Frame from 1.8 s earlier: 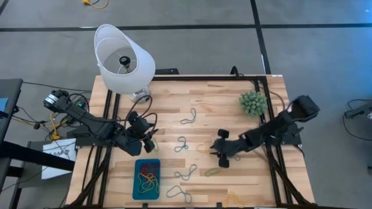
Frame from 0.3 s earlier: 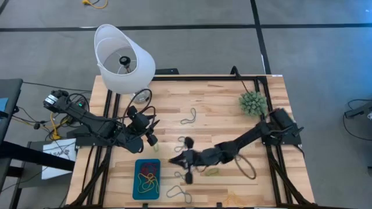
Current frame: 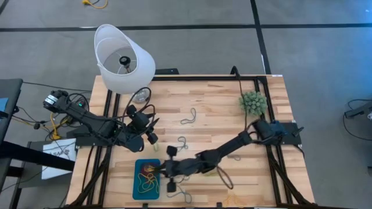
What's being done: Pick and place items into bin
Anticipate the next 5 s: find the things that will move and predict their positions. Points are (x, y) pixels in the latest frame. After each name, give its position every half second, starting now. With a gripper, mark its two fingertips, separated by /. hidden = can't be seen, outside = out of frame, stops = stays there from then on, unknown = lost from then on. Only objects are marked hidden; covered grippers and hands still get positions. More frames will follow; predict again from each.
yellow rubber band: (149, 169) (143, 175) stops
yellow rubber band: (234, 200) (234, 200) (234, 200) (234, 200) (234, 200) (234, 200) (234, 200) (234, 200) (228, 199) (202, 192) (175, 185)
robot's left gripper: (156, 114)/(159, 118) (156, 115)/(159, 119) (156, 115)/(159, 119) (150, 113)/(154, 116) (143, 107)/(146, 111) stops
robot's right gripper: (153, 171)/(153, 170) (145, 179)/(145, 177) (158, 174)/(158, 170) (188, 161)/(187, 156) (226, 175)/(227, 171) (234, 196)/(234, 192) (234, 197)/(234, 192) (234, 196)/(234, 194) (229, 192)/(229, 192) (215, 183)/(215, 183) (176, 169)/(176, 169)

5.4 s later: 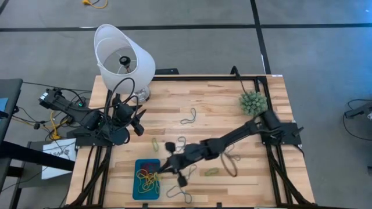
yellow rubber band: (154, 179) (145, 184) (145, 187) stops
grey-blue rubber band: (189, 117) (189, 117) (189, 117) (189, 117) (189, 117) (189, 117) (189, 117) (189, 117) (189, 118) (179, 130) (154, 164)
robot's left gripper: (143, 105)/(146, 109) (144, 108)/(147, 112) (144, 108)/(147, 112) (145, 112)/(148, 116) (151, 113)/(154, 116) (179, 123)/(181, 127) (187, 118)/(189, 121) (187, 119)/(188, 122) (187, 119)/(187, 120) (182, 129)/(182, 129) (149, 170)/(149, 170)
robot's right gripper: (157, 171)/(157, 171) (145, 178)/(145, 178) (146, 180)/(145, 176) (158, 173)/(157, 166) (195, 158)/(194, 150) (217, 156)/(217, 150) (218, 152)/(220, 146) stops

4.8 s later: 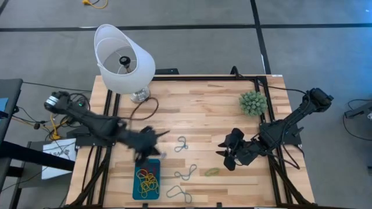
grey-blue rubber band: (159, 154) (146, 179) hidden hidden (151, 183) stops
grey-blue rubber band: (181, 145) (181, 145) (181, 145) (181, 145) (181, 145) (181, 145) (181, 145) (181, 145) (181, 152) (146, 178) (149, 182)
robot's left gripper: (161, 154)/(161, 154) (147, 180)/(147, 180) (148, 185)/(148, 185) (149, 183)/(149, 186) (166, 178)/(165, 183) (180, 145)/(180, 149) (185, 144)/(185, 148) (187, 144)/(187, 147) (179, 152)/(179, 152) (150, 179)/(150, 179) (151, 180)/(151, 180)

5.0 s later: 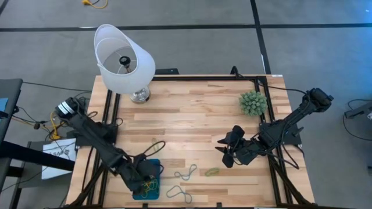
robot's left gripper: (151, 180)/(151, 180) (153, 182)/(154, 186) (168, 174)/(167, 178) (180, 165)/(180, 169) (187, 175)/(186, 179) (187, 172)/(186, 177) (188, 172)/(187, 176) (185, 170)/(185, 170) (158, 161)/(158, 161) (153, 182)/(153, 182) (149, 177)/(149, 182)
robot's right gripper: (216, 147)/(217, 142) (215, 147)/(217, 142) (205, 159)/(205, 153) (213, 162)/(214, 157) (230, 164)/(232, 160) (233, 161)/(234, 158) (233, 161)/(235, 157) (232, 159)/(233, 156) (227, 159)/(229, 156) stops

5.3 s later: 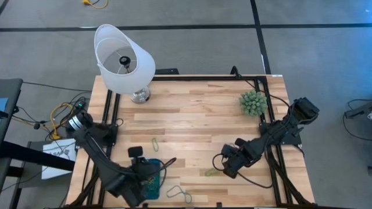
grey-blue rubber band: hidden hidden hidden hidden (167, 172) (149, 187) stops
robot's left gripper: (149, 161)/(150, 166) (144, 155)/(145, 160) (139, 143)/(140, 149) (139, 142)/(140, 147) (140, 138)/(141, 144) (140, 140)/(141, 145) (140, 141)/(141, 146) (139, 143)/(140, 148) (131, 148)/(132, 154) (160, 163)/(160, 168) (178, 180)/(177, 184)
robot's right gripper: (229, 162)/(230, 158) (231, 156)/(232, 153) (228, 155)/(229, 153) (204, 166)/(204, 166) (170, 172)/(170, 172) (146, 187)/(146, 187) (149, 182)/(148, 178) (167, 171)/(166, 166) (197, 163)/(196, 159) (211, 163)/(211, 159) (210, 162)/(210, 158)

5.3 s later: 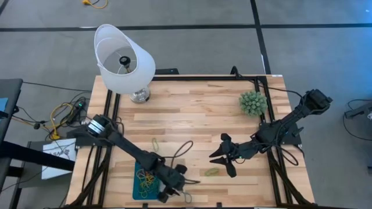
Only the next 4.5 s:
grey-blue rubber band: (180, 194) (180, 194) (180, 194) (171, 195) (155, 192) (149, 189) stops
robot's left gripper: (182, 190)/(180, 194) (183, 188)/(181, 192) (183, 190)/(181, 194) (178, 197)/(178, 197) (160, 186)/(160, 186) (141, 177)/(141, 177) (143, 179)/(143, 179) (148, 175)/(148, 179) (153, 165)/(154, 170) (154, 162)/(154, 167)
robot's right gripper: (210, 161)/(209, 157) (209, 162)/(209, 158) (209, 162)/(209, 158) (209, 162)/(209, 158) (209, 162)/(209, 158) (210, 162)/(209, 158) (210, 162)/(209, 158) (212, 167)/(211, 161) (212, 172)/(211, 166) (212, 170)/(211, 167)

